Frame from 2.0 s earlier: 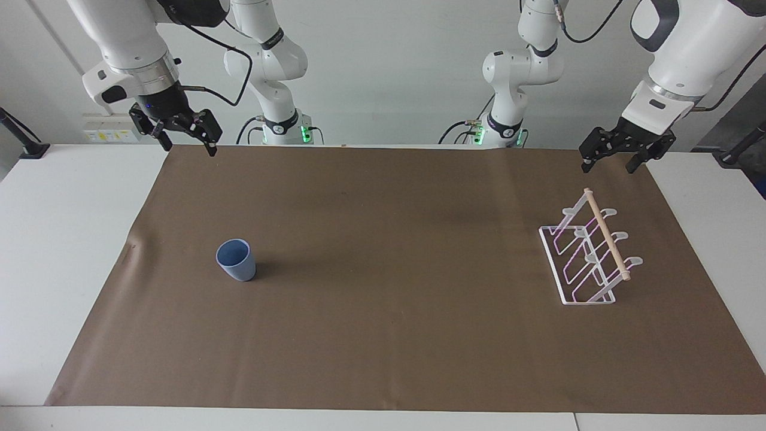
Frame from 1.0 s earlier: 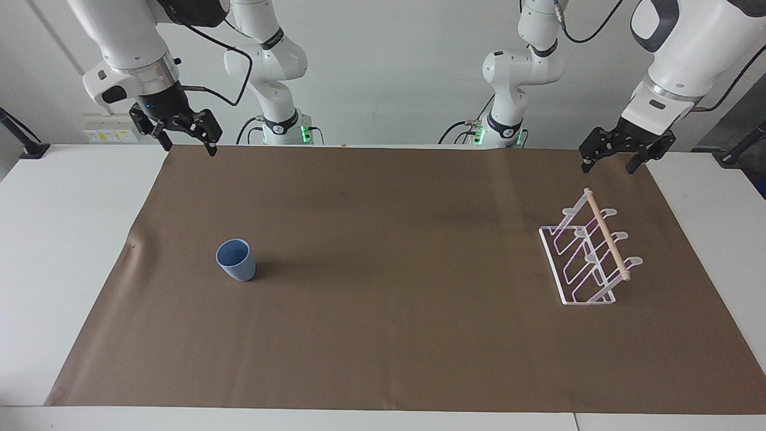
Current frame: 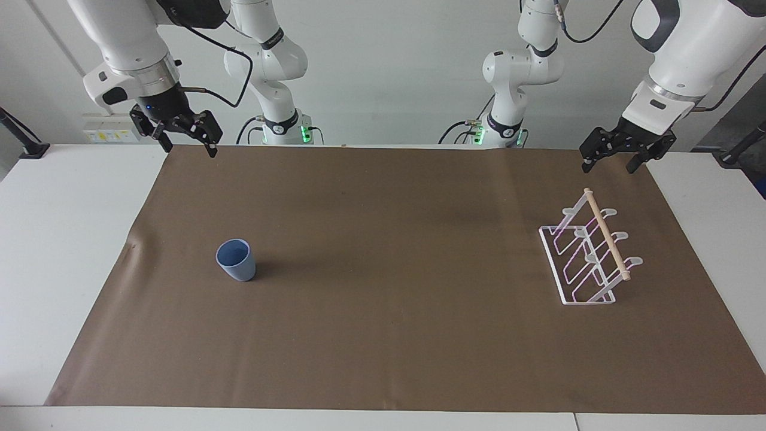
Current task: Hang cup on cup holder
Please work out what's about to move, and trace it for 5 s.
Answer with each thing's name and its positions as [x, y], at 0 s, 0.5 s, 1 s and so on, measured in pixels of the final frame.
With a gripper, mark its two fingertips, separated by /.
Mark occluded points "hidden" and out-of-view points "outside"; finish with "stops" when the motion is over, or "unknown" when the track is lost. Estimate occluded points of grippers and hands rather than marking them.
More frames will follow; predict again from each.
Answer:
blue cup: [237, 260] [237, 260] [237, 260] [237, 260] [237, 260] [237, 260] [237, 260] [240, 260] [266, 246] [278, 239] [315, 221]
robot's left gripper: [588, 171]/[629, 171] [588, 171]/[629, 171] [588, 171]/[629, 171] [588, 171]/[629, 171] [588, 171]/[629, 171] [588, 171]/[629, 171] [588, 171]/[629, 171] [590, 171]/[631, 171] [587, 171]/[628, 171] [567, 172]/[599, 169] [540, 180]/[554, 166]
robot's right gripper: [171, 149]/[212, 154] [169, 182]/[210, 183] [180, 237]/[218, 235] [191, 260]/[228, 257] [199, 265]/[233, 261] [203, 265]/[229, 262] [217, 266]/[224, 265] [227, 260]/[229, 260] [247, 250]/[248, 249] [270, 241]/[271, 240] [312, 222]/[313, 221]

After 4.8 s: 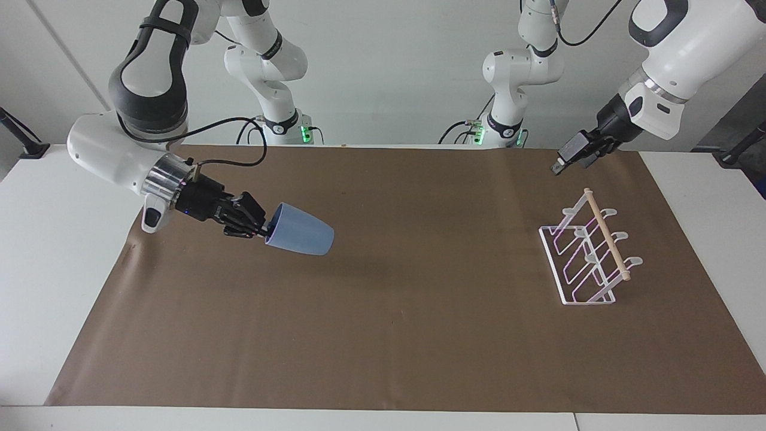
blue cup: [299, 230] [347, 202] [363, 199] [396, 195] [405, 191] [406, 190] [405, 193] [418, 198] [444, 200] [477, 213] [545, 223]
robot's left gripper: [550, 176]/[569, 166] [515, 188]/[520, 164] [486, 199]/[478, 168] [447, 205]/[440, 171] [425, 213]/[416, 178] [417, 215]/[408, 180] [416, 214]/[410, 186] [432, 221]/[427, 196] [462, 222]/[457, 199] [518, 235]/[513, 214] [577, 238]/[573, 217]
robot's right gripper: [295, 231]/[296, 230] [336, 211]/[336, 210] [375, 205]/[375, 204] [383, 204]/[383, 203] [391, 198]/[391, 198] [390, 199]/[390, 198] [389, 201]/[389, 200] [390, 201]/[390, 197] [381, 205]/[383, 189] [337, 223]/[349, 207] [285, 240]/[316, 227]

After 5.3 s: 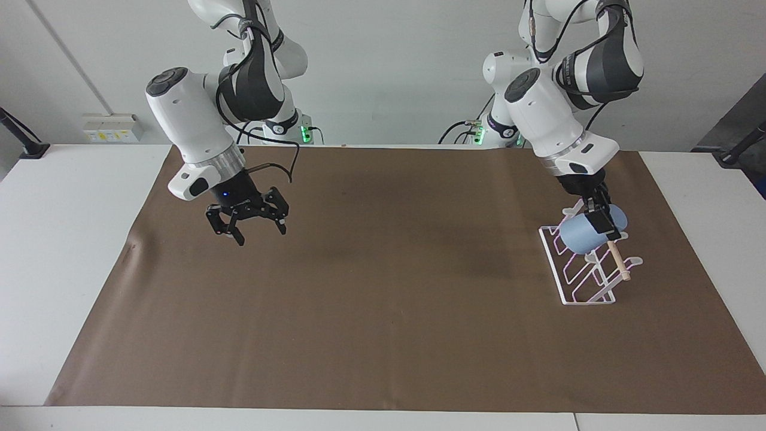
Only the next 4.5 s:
blue cup: [592, 229] [600, 236] [598, 244] [586, 259] [575, 269] stops
robot's left gripper: [615, 238]/[611, 217] [625, 248]/[625, 227] [619, 257]/[621, 237] [614, 262]/[617, 237] [611, 262]/[617, 235] [595, 254]/[608, 226] [588, 235]/[611, 213] [571, 212]/[608, 202] [585, 194]/[626, 190] [575, 184]/[618, 184]
robot's right gripper: [248, 243]/[285, 233] [203, 216]/[247, 209] [178, 175]/[221, 174] [170, 162]/[212, 163] [165, 159]/[208, 162] [168, 156]/[210, 159] [167, 151]/[209, 154] [167, 145]/[210, 147] [166, 157]/[209, 160] [167, 161]/[209, 164]

